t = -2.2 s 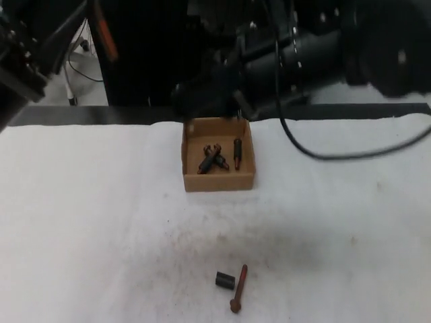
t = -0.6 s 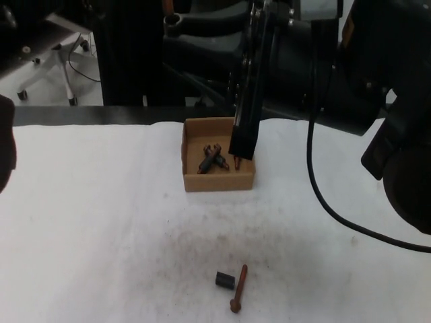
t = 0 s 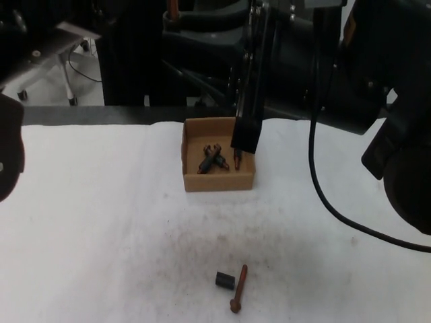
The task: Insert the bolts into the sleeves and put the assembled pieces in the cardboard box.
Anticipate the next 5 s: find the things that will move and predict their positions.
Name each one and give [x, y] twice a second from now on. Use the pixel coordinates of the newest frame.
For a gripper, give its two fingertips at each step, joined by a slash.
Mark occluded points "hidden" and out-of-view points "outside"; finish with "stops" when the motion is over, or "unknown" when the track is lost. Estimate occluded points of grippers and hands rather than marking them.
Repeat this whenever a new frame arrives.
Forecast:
rusty bolt: [172, 3] hidden hidden [181, 34] [193, 50] [212, 78] [228, 104] [230, 125] [232, 146] [230, 159] [228, 160]
black sleeve: [174, 31] [175, 17] [175, 10] [174, 10] [186, 30] [206, 64] [224, 96] [227, 119] [230, 142] [229, 157] [227, 158]
left gripper: outside outside outside outside outside outside outside outside [115, 62]/[108, 37] [116, 62]/[108, 37] [117, 164]/[124, 139]
right gripper: [167, 23]/[166, 52] [168, 12]/[169, 35] [169, 6]/[170, 27] [168, 3]/[170, 25] [180, 23]/[182, 43] [200, 58]/[204, 73] [218, 91]/[223, 101] [222, 116]/[229, 122] [223, 129]/[234, 131] [212, 85]/[231, 98] [252, 174]/[255, 189]

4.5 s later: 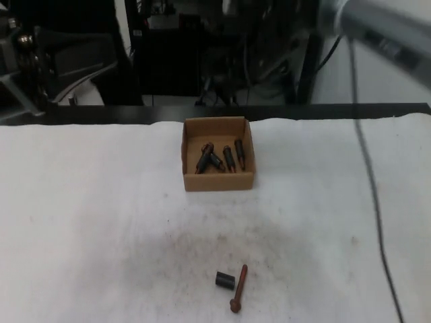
rusty bolt: [239, 289] [239, 289] [239, 289] [239, 289] [239, 289] [238, 289] [237, 285] [240, 291] [230, 284] [209, 301] [209, 301]
left gripper: [116, 62]/[108, 37] [117, 164]/[124, 139] [118, 247]/[137, 223] [113, 257]/[140, 230] [110, 264]/[140, 238] [109, 268]/[140, 241] [108, 269]/[140, 242] [108, 269]/[140, 242] [108, 270]/[140, 243] [105, 278]/[138, 252] [104, 279]/[137, 254]
right gripper: [212, 85]/[231, 98] [252, 174]/[255, 189] [278, 248]/[271, 266] [244, 261]/[256, 284] [240, 275]/[250, 303] [241, 277]/[248, 304] [235, 277]/[239, 298] [238, 281]/[240, 299] [231, 278]/[236, 293] [220, 280]/[213, 300] [211, 259]/[226, 285]

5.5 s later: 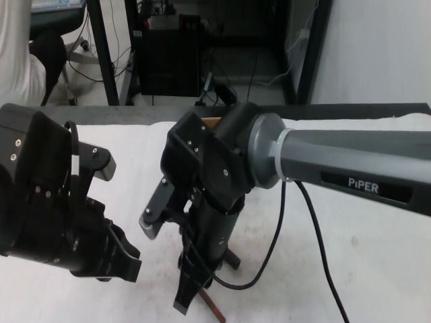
left gripper: [104, 279]/[137, 254] [76, 261]/[102, 231] [60, 251]/[83, 220] [53, 247]/[76, 216] [47, 244]/[71, 214] stops
right gripper: [185, 264]/[205, 286] [188, 274]/[208, 294] [189, 279]/[209, 298] [189, 280]/[209, 300] [189, 279]/[208, 299] [190, 268]/[202, 288] [191, 258]/[197, 277] [199, 278]/[204, 298] [200, 283]/[205, 302] [203, 294]/[214, 312] [202, 297]/[218, 316]

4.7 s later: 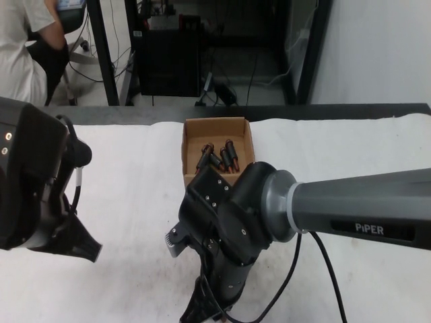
rusty bolt: [211, 299] [211, 299] [211, 299] [215, 296] [220, 289] [256, 151] [330, 147] [325, 167] [319, 187] [316, 199] [316, 199]
left gripper: [47, 244]/[71, 214] [47, 244]/[71, 214] [47, 244]/[71, 214] [47, 244]/[71, 214] [47, 244]/[71, 214] [90, 262]/[114, 239] [195, 192]/[221, 168] [204, 226]/[224, 198] [213, 260]/[228, 228] [222, 274]/[233, 243] [231, 258]/[241, 235]
right gripper: [204, 299]/[218, 316] [200, 295]/[218, 316] [198, 286]/[217, 311] [202, 277]/[220, 301] [207, 281]/[222, 291] [249, 140]/[255, 154] [324, 130]/[328, 143] [317, 151]/[321, 164] [311, 171]/[315, 184] [307, 184]/[311, 196] [307, 184]/[311, 196]

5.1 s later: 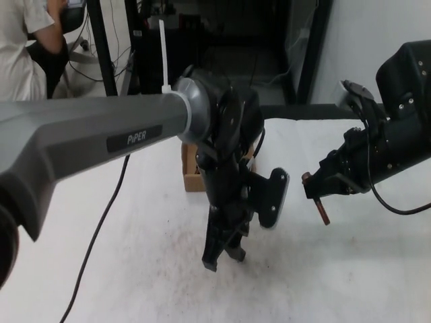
rusty bolt: [316, 199] [316, 199] [316, 199] [316, 199] [316, 199] [316, 200] [317, 201] [317, 201] [317, 201] [321, 194] [334, 175]
black sleeve: [236, 252] [236, 251] [237, 250] [238, 251] [237, 251] [238, 254] [242, 257] [243, 258] [248, 262] [253, 264] hidden
left gripper: [232, 255]/[243, 233] [232, 254]/[243, 234] [235, 252]/[245, 231] [235, 266]/[244, 243] [233, 264]/[242, 244] [233, 264]/[240, 247] [238, 266]/[242, 248] [240, 267]/[243, 249] [246, 271]/[249, 253] [253, 275]/[254, 257] outside
right gripper: [307, 184]/[311, 196] [307, 184]/[311, 196] [307, 184]/[311, 196] [307, 184]/[311, 196] [307, 184]/[311, 196] [307, 185]/[311, 197] [307, 186]/[311, 198] [307, 186]/[311, 198] [307, 186]/[311, 199] [313, 178]/[316, 190] [327, 159]/[329, 170]

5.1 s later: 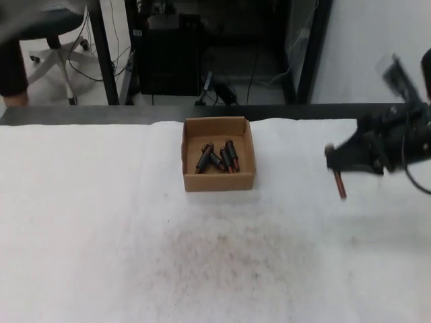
rusty bolt: [336, 172] [349, 44] [265, 59] [270, 141] [271, 143] [271, 143] [271, 143] [269, 131] [271, 68] [261, 2] [236, 3]
black sleeve: hidden [234, 62] [176, 222] [164, 279] [171, 283] [172, 283] [170, 283] [187, 238] [228, 134] [235, 67] [213, 46]
left gripper: outside [237, 71]/[233, 52] [178, 229]/[180, 215] [158, 288]/[170, 271] [161, 297]/[182, 274] [161, 300]/[183, 276] [158, 298]/[181, 275] [179, 249]/[195, 230] [227, 143]/[232, 126] [239, 81]/[236, 59] [220, 65]/[214, 40]
right gripper: [329, 155]/[332, 166] [345, 21]/[346, 40] [260, 36]/[263, 57] [262, 120]/[265, 135] [262, 122]/[265, 137] [263, 122]/[265, 138] [263, 122]/[265, 138] [262, 111]/[264, 127] [260, 93]/[263, 110] outside outside

